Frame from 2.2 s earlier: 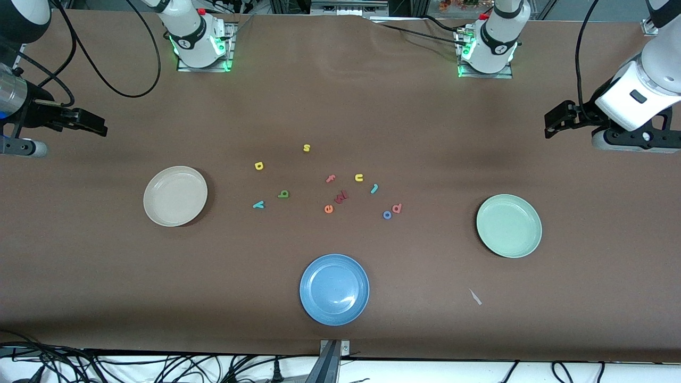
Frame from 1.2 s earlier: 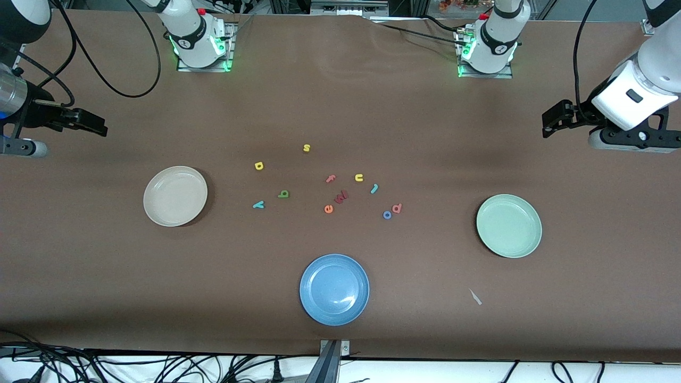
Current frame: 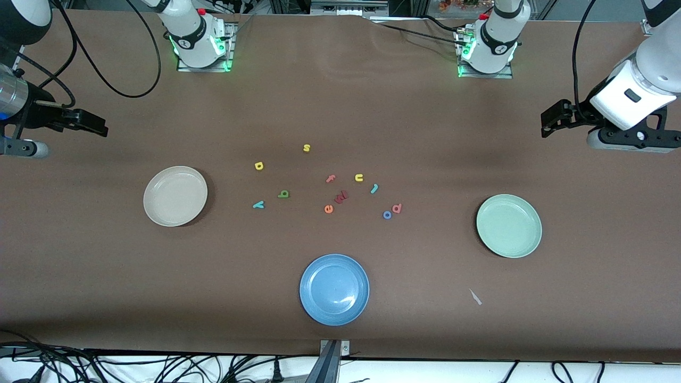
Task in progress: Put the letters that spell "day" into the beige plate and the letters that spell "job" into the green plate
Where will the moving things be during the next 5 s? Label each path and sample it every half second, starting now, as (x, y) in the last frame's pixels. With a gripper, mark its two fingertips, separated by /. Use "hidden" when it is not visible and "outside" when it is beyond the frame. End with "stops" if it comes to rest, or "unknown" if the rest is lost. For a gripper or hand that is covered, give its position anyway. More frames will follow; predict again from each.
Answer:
robot's left gripper: (544, 133)/(587, 136) (543, 133)/(587, 136) (536, 138)/(579, 141) (484, 143)/(524, 152) (448, 157)/(484, 169) (427, 174)/(461, 187) (391, 181)/(420, 192) (388, 190)/(416, 200) (389, 197)/(413, 206) (390, 201)/(409, 209) (390, 202)/(406, 208)
robot's right gripper: (65, 129)/(105, 133) (66, 128)/(105, 133) (66, 128)/(105, 133) (83, 131)/(123, 133) (123, 147)/(160, 149) (178, 165)/(212, 170) (233, 179)/(264, 184) (253, 189)/(281, 194) (265, 193)/(292, 199) (267, 192)/(294, 198) (270, 191)/(295, 196)

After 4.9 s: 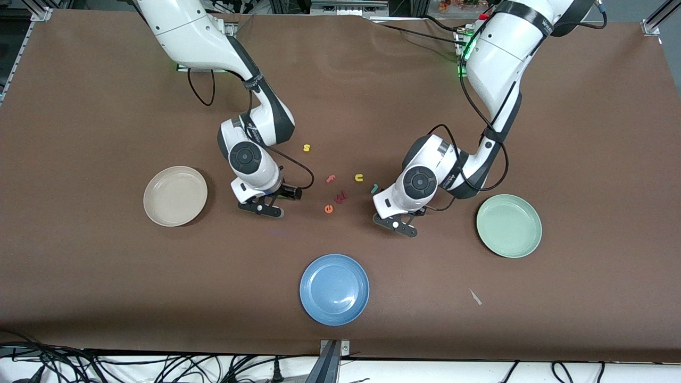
green letter d: hidden (283, 195) (283, 195) (283, 195) (283, 195) (283, 195) (281, 195) (261, 199) (229, 196) (196, 194) (180, 193)
robot's left gripper: (390, 202)/(406, 209) (392, 203)/(404, 208) (396, 205)/(403, 208) (426, 204)/(434, 206) (487, 216)/(494, 219) (500, 218)/(507, 221) (490, 215)/(509, 225) (457, 205)/(480, 223) (410, 196)/(434, 215) (372, 201)/(399, 213) (366, 201)/(390, 209)
robot's right gripper: (268, 191)/(294, 197) (275, 191)/(294, 195) (277, 191)/(291, 195) (279, 192)/(289, 195) (279, 192)/(288, 194) (280, 192)/(288, 194) (281, 193)/(288, 195) (269, 195)/(277, 197) (219, 189)/(227, 189) (178, 189)/(186, 187) (173, 185)/(197, 182)

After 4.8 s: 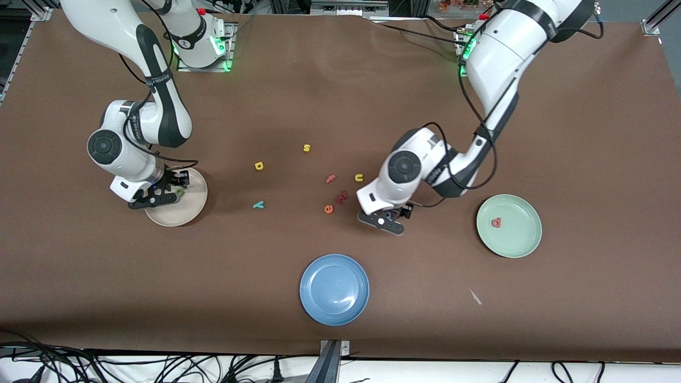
robot's left gripper: (370, 203)/(396, 213) (378, 208)/(392, 213) (378, 214)/(392, 218) (381, 215)/(395, 219) (382, 214)/(394, 218) (384, 215)/(391, 217) (403, 217)/(411, 219) (462, 226)/(470, 229) (508, 218)/(515, 222) (507, 207)/(514, 212) (494, 201)/(518, 218)
robot's right gripper: (170, 189)/(185, 186) (192, 182)/(221, 179) (225, 178)/(252, 175) (243, 172)/(269, 168) (246, 170)/(270, 165) (250, 169)/(266, 166) (253, 169)/(263, 167) (254, 171)/(262, 169) (227, 184)/(235, 184) (185, 191)/(194, 190) (178, 192)/(205, 192)

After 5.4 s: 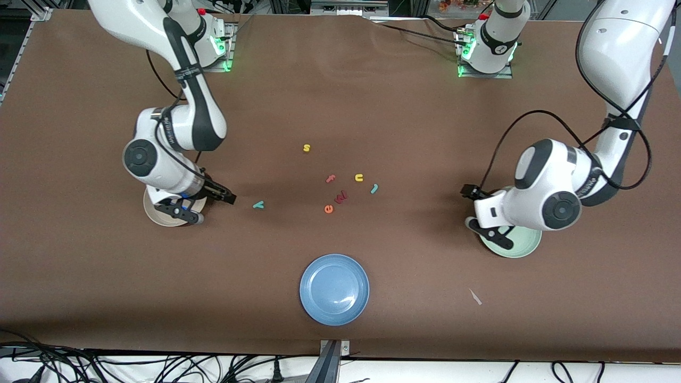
robot's left gripper: (465, 193)/(491, 208) (420, 178)/(446, 194) (380, 172)/(406, 186) (363, 181)/(386, 194) (361, 181)/(380, 192) (371, 188)/(376, 191) (383, 187)/(385, 189) (424, 194)/(426, 195) (490, 216)/(492, 218) (513, 229)/(515, 231) (516, 232)/(518, 234)
robot's right gripper: (205, 191)/(231, 201) (220, 194)/(239, 213) (229, 193)/(241, 217) (249, 195)/(256, 222) (255, 193)/(261, 219) (254, 194)/(260, 219) (253, 196)/(258, 221) (256, 198)/(261, 220) (257, 202)/(260, 217) stops

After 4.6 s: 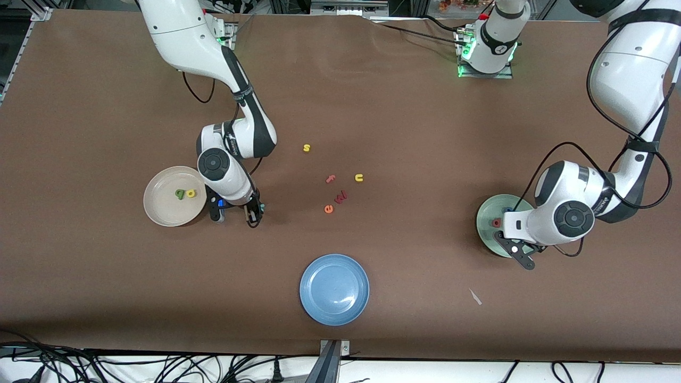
teal letter y: (261, 206) (262, 207) (263, 207) (252, 204) (220, 195) (190, 185) (178, 184) (185, 190) hidden hidden (185, 191)
robot's left gripper: (515, 232)/(517, 233) (515, 232)/(517, 234) (515, 230)/(529, 245) (525, 237)/(552, 264) (553, 246)/(592, 274) (548, 235)/(590, 250) (551, 184)/(592, 193) (554, 169)/(596, 174) (561, 170)/(604, 174) (574, 167)/(615, 168) (583, 148)/(627, 152)
robot's right gripper: (258, 205)/(260, 214) (258, 207)/(260, 213) (258, 209)/(260, 213) (249, 208)/(251, 212) (212, 198)/(215, 202) (183, 186)/(187, 189) (171, 189)/(175, 191) (159, 192)/(181, 199) (166, 184)/(195, 192) (182, 182)/(212, 188) (166, 180)/(199, 182)

